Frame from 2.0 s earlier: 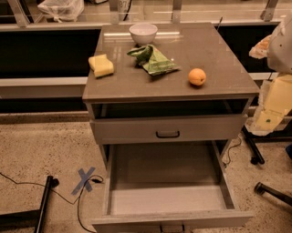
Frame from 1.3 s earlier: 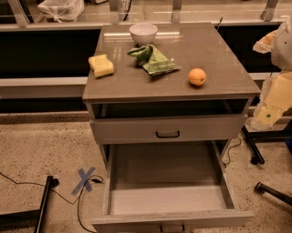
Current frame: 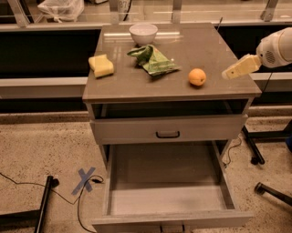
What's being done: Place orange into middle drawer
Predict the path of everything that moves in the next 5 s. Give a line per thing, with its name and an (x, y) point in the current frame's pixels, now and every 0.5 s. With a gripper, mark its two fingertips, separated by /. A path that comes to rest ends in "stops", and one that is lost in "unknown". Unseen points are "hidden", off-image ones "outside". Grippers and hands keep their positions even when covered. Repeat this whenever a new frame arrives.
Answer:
orange: (197, 77) (197, 77) (197, 77) (197, 77) (196, 77) (194, 77) (193, 77) (191, 76) (201, 69) (213, 68) (222, 91)
robot gripper with yellow fingers: (224, 75)/(259, 49) (222, 76)/(255, 46) (213, 75)/(240, 46) (197, 79)/(222, 47) (188, 81)/(209, 52) (182, 83)/(198, 60) (177, 84)/(188, 68) (179, 81)/(187, 71) (189, 73)/(195, 63) (201, 74)/(205, 62) (210, 96)/(213, 83)

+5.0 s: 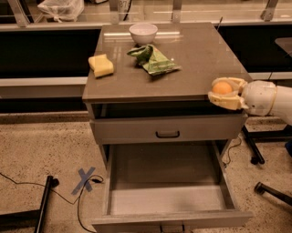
orange: (222, 91) (224, 97) (226, 111) (228, 129) (229, 135) (210, 159) (198, 175) (195, 177) (188, 185) (181, 187) (176, 189)
robot gripper with yellow fingers: (210, 96)/(213, 83) (211, 104)/(214, 89) (214, 118)/(216, 103) (218, 136)/(218, 122) (219, 142)/(219, 128) (203, 168)/(199, 154) (193, 187)/(187, 172) (190, 188)/(184, 173) (184, 195)/(178, 181) (176, 196)/(173, 183) (170, 197)/(168, 185)

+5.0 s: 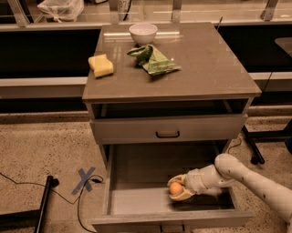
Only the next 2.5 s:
orange: (176, 189) (172, 190) (172, 192) (171, 194) (171, 196) (171, 198)
robot gripper with yellow fingers: (170, 197)/(168, 185) (167, 198)/(165, 186) (167, 201)/(163, 186) (168, 204)/(163, 183) (169, 206)/(163, 177) (171, 207)/(163, 172)

